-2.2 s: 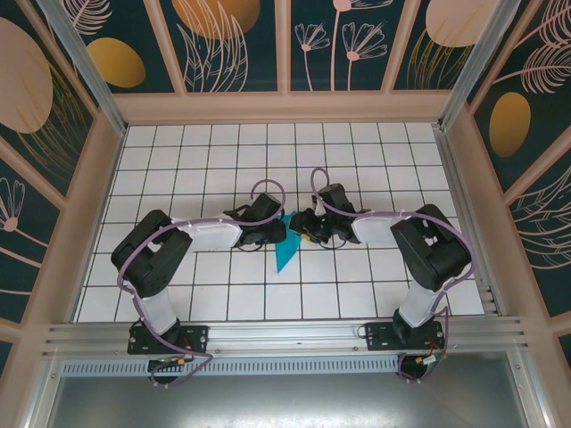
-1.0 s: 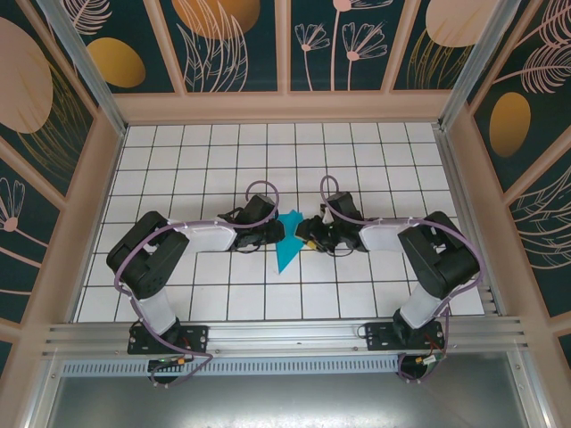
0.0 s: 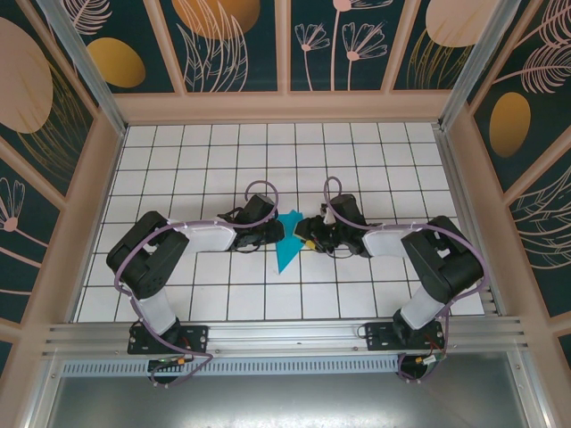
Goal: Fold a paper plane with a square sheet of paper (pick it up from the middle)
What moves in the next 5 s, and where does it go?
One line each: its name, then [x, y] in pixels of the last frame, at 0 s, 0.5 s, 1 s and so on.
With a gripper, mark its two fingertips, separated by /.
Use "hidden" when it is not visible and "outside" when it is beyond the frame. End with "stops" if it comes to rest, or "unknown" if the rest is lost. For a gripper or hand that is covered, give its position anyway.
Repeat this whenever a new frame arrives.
folded blue paper: [289, 237] [289, 237] [289, 237] [289, 237] [288, 236] [291, 229] [304, 214] [299, 224] [293, 233] stops
robot's left gripper: [273, 234]/[280, 233] [273, 234]/[280, 233] [273, 234]/[280, 233] [273, 234]/[279, 233] [273, 234]/[279, 233] [271, 232]/[279, 231] [245, 215]/[255, 212] [222, 218]/[234, 213] [214, 221]/[225, 215] [220, 227]/[232, 221] [233, 227]/[245, 221]
robot's right gripper: [294, 232]/[302, 240] [300, 233]/[310, 240] [296, 233]/[305, 240] [289, 230]/[295, 235] [286, 228]/[290, 231] [290, 224]/[290, 224] [311, 201]/[312, 201] [326, 206]/[327, 206] [282, 230]/[296, 227] [292, 219]/[298, 220] [294, 238]/[298, 239]

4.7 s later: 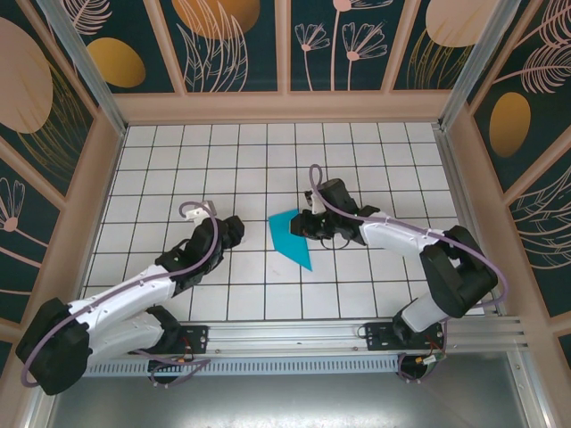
robot's left gripper: [225, 226]/[237, 220] [237, 227]/[249, 222] [259, 229]/[272, 224] [273, 234]/[284, 229] [283, 235]/[294, 230] [289, 231]/[293, 228] [289, 228]/[289, 228] stops
robot's right gripper: [290, 229]/[294, 230] [301, 244]/[304, 246] [303, 242]/[305, 244] [303, 242]/[305, 244] [303, 243]/[305, 244] [303, 242]/[305, 244] [307, 236]/[312, 239] [295, 249]/[307, 246] [294, 252]/[304, 246] [298, 249]/[303, 247] [298, 249]/[303, 246]

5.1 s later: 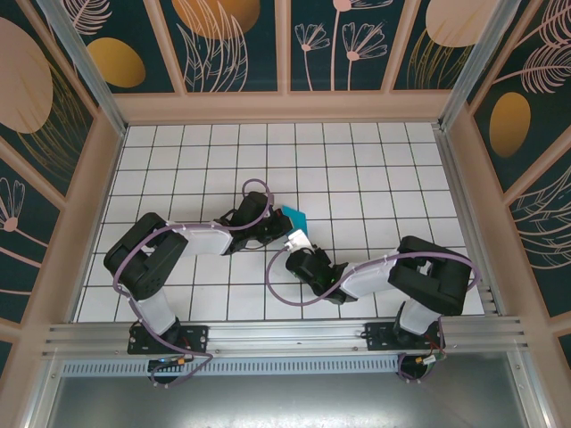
robot's left gripper: [291, 226]/[291, 226] [290, 226]/[291, 226] [283, 226]/[290, 221] [258, 223]/[273, 214] [257, 227]/[271, 218] [262, 228]/[275, 220] [274, 223]/[283, 218] [292, 228]/[297, 225] [299, 231]/[305, 227] [299, 230]/[305, 226] [294, 221]/[300, 217]

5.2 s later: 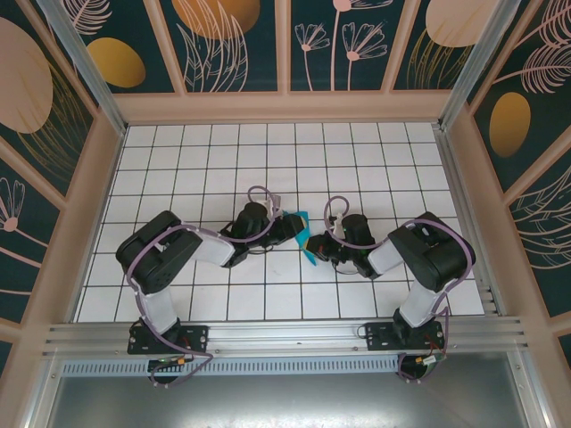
robot's right gripper: [304, 246]/[305, 246] [304, 245]/[304, 246] [304, 243]/[309, 247] [306, 246]/[309, 248] [306, 247]/[310, 249] [309, 249]/[311, 250] [308, 253]/[310, 253] [308, 255]/[310, 257] [309, 260]/[310, 260] [308, 259]/[312, 261] [304, 246]/[304, 246]

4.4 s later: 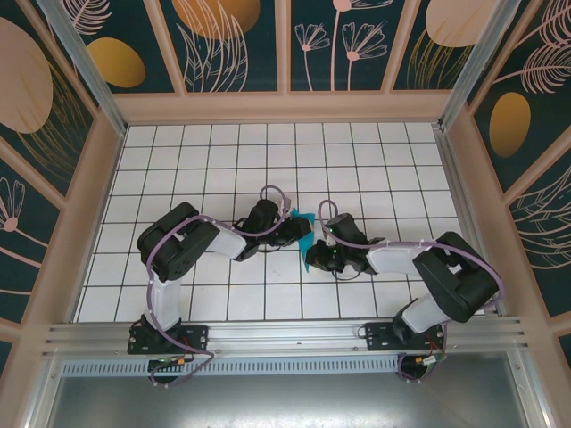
robot's left gripper: [306, 232]/[312, 229] [306, 232]/[312, 229] [306, 232]/[312, 229] [306, 232]/[312, 229] [307, 232]/[312, 229] [307, 233]/[312, 229] [307, 232]/[312, 229] [305, 234]/[311, 230] [300, 214]/[307, 212] [300, 230]/[305, 229] [299, 234]/[305, 232]
robot's right gripper: [306, 260]/[309, 261] [307, 246]/[308, 246] [305, 259]/[305, 259] [305, 267]/[305, 267] [305, 275]/[306, 276] [304, 250]/[305, 251] [303, 254]/[304, 255] [303, 259]/[304, 259] stops

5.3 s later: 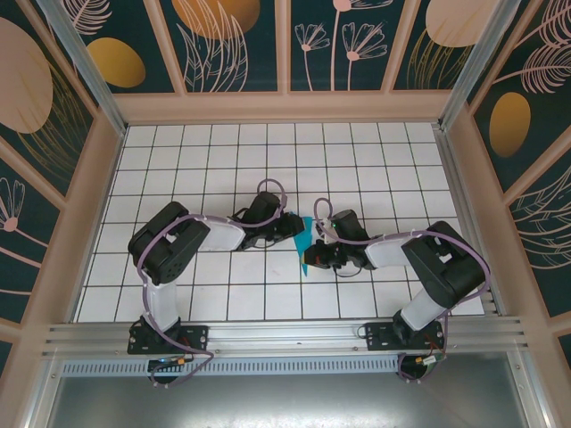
robot's left gripper: [297, 229]/[303, 226] [291, 215]/[297, 213] [280, 206]/[287, 203] [303, 222]/[307, 221] [302, 228]/[306, 227] stops
robot's right gripper: [303, 261]/[303, 261] [303, 261]/[303, 261] [303, 261]/[303, 261] [303, 261]/[303, 261] [305, 261]/[306, 261] [300, 255]/[300, 255] [302, 271]/[303, 271] [297, 249]/[298, 250] [301, 263]/[301, 264] [306, 267]/[306, 267] [301, 259]/[302, 259]

